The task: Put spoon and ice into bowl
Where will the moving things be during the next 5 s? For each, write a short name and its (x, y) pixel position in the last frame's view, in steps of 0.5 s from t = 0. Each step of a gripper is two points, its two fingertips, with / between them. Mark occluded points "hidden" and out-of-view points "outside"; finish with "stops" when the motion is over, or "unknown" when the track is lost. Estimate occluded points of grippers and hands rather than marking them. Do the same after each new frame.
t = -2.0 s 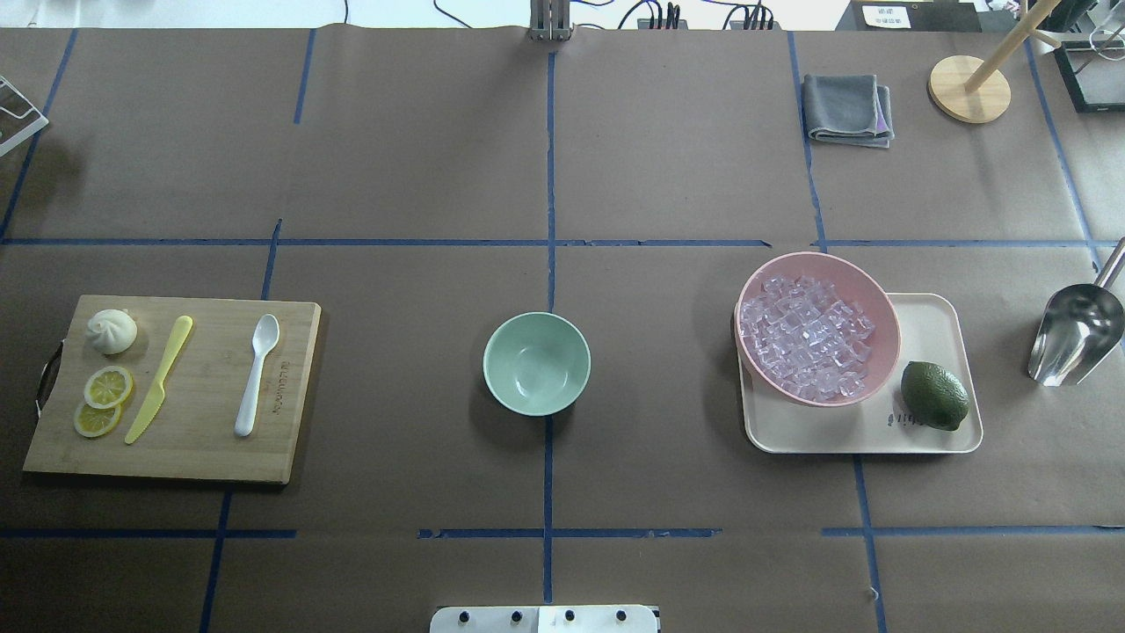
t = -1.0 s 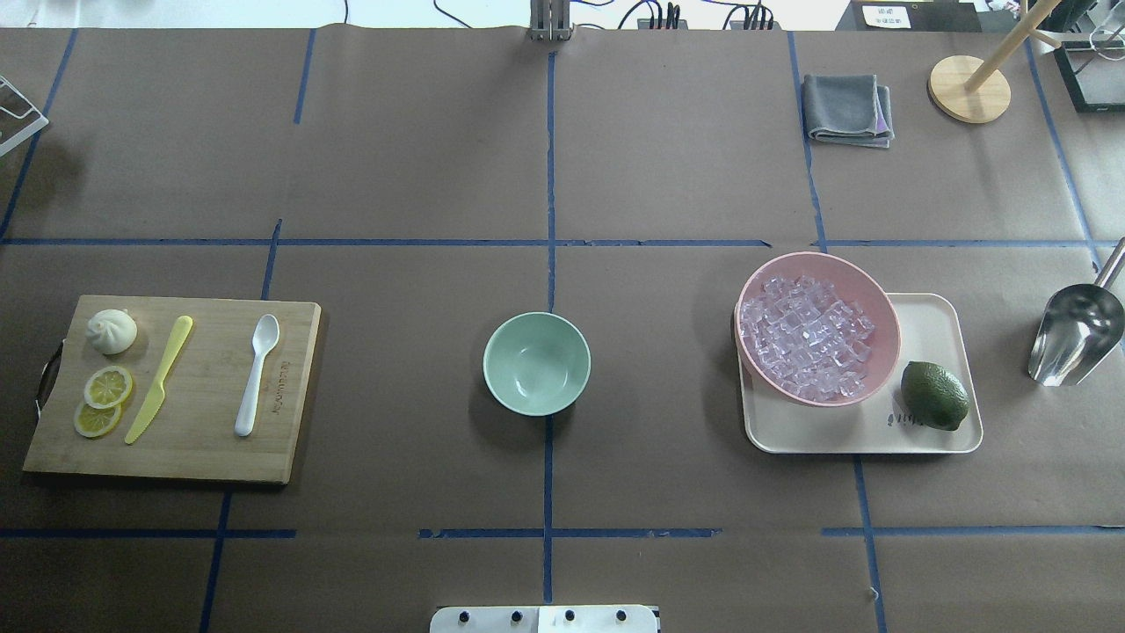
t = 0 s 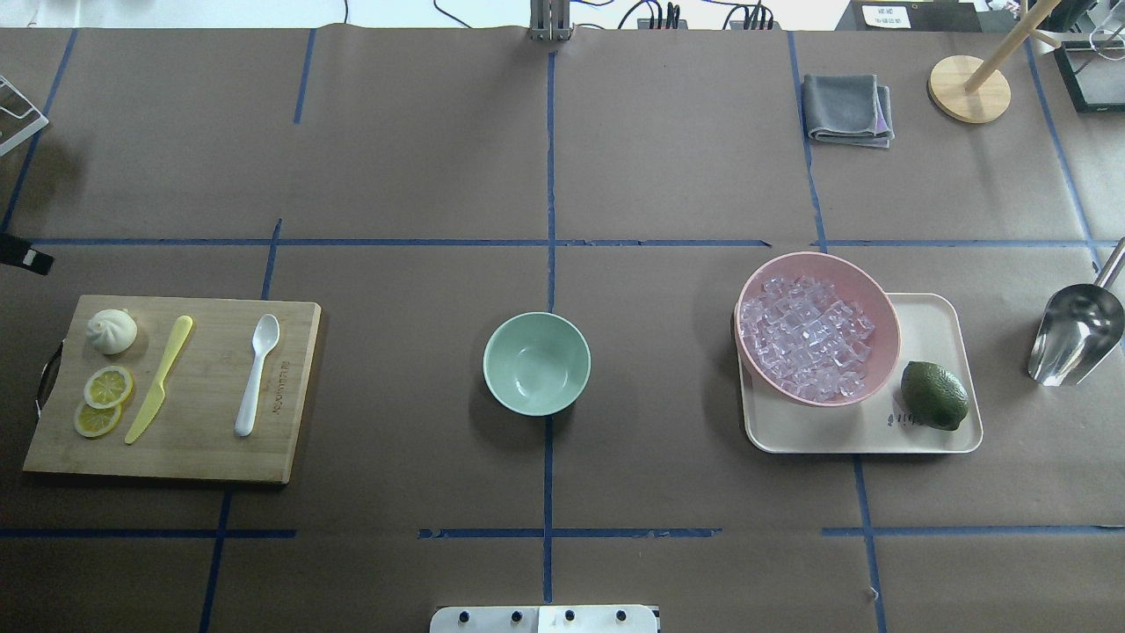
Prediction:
white plastic spoon: (257, 373) (257, 373) (257, 373) (257, 373) (256, 373) (255, 373) (264, 369) (321, 355) (407, 359) (483, 377) (510, 380)
robot's left gripper: outside/(48, 267) (126, 308)/(192, 314) (197, 355)/(262, 362) (222, 364)/(285, 373) (231, 367)/(283, 374) (252, 371)/(268, 374) (260, 369)/(270, 371) (317, 346)/(326, 350) (409, 357)/(417, 363) (482, 380)/(491, 388) (507, 362)/(520, 372)

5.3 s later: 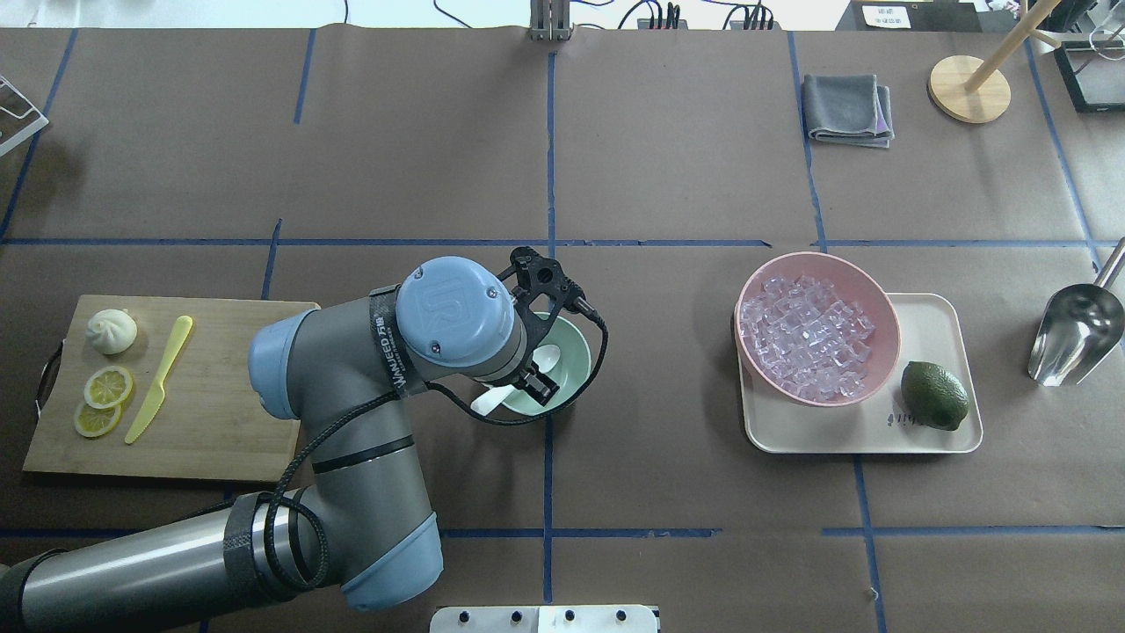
robot's left gripper: (494, 348)/(534, 382) (456, 334)/(511, 378) (300, 293)/(364, 327) (54, 240)/(123, 266) outside outside outside outside stops
robot's right gripper: outside outside outside outside (1121, 261)/outside (993, 246)/(1054, 235) (847, 278)/(911, 260) (799, 325)/(860, 298) (789, 347)/(846, 320) (795, 350)/(833, 332) (804, 346)/(819, 339)

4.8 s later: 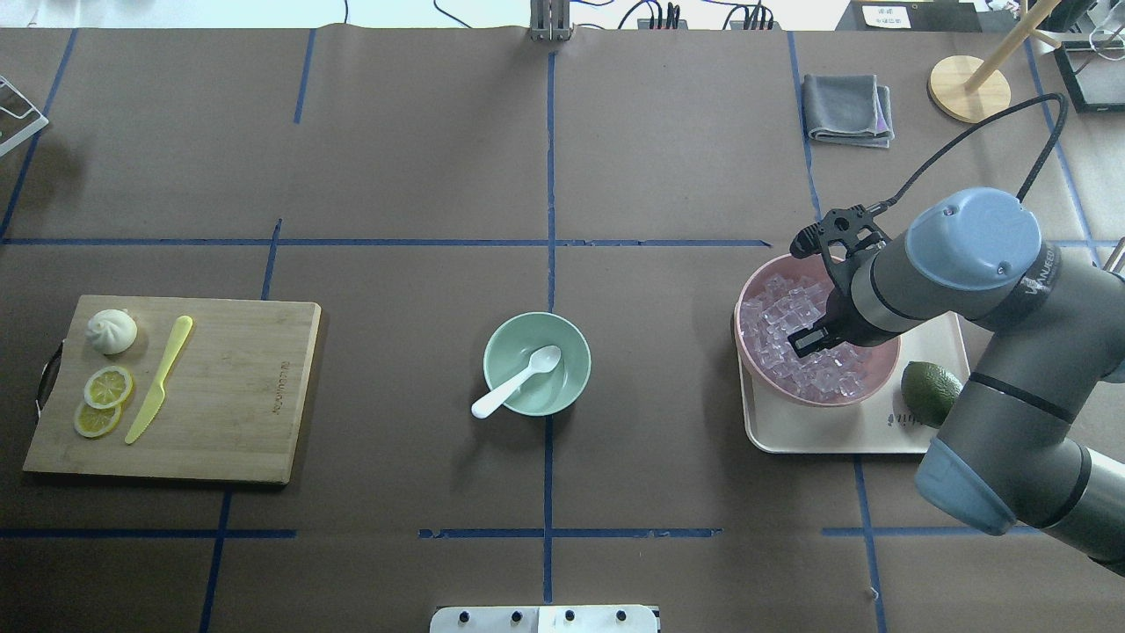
clear ice cube: (800, 346) (782, 328) (740, 301) hidden hidden hidden hidden hidden hidden (541, 348) (541, 348)
robot's right gripper: (803, 348)/(820, 340) (794, 337)/(809, 332) (715, 318)/(732, 320) (615, 344)/(632, 349) (529, 349)/(545, 354) (528, 359)/(544, 364) (507, 349)/(562, 365) (528, 285)/(595, 297) (657, 170)/(729, 173) (880, 137)/(949, 125) (1100, 199)/outside

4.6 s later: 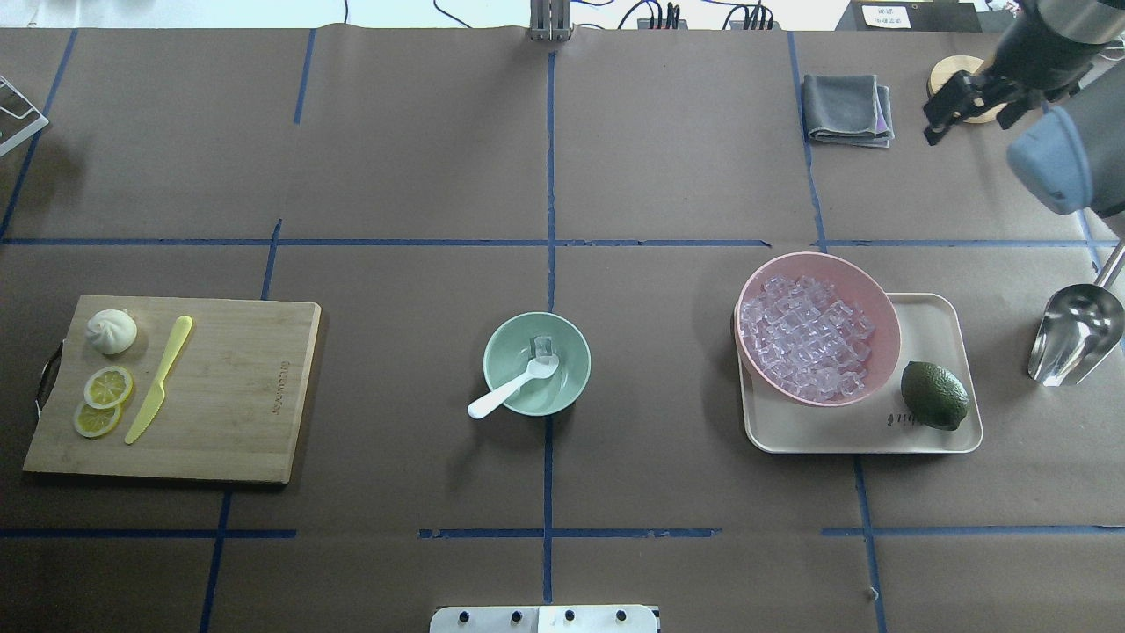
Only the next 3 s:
robot's right gripper: (929, 142)/(996, 127) outside outside outside stops

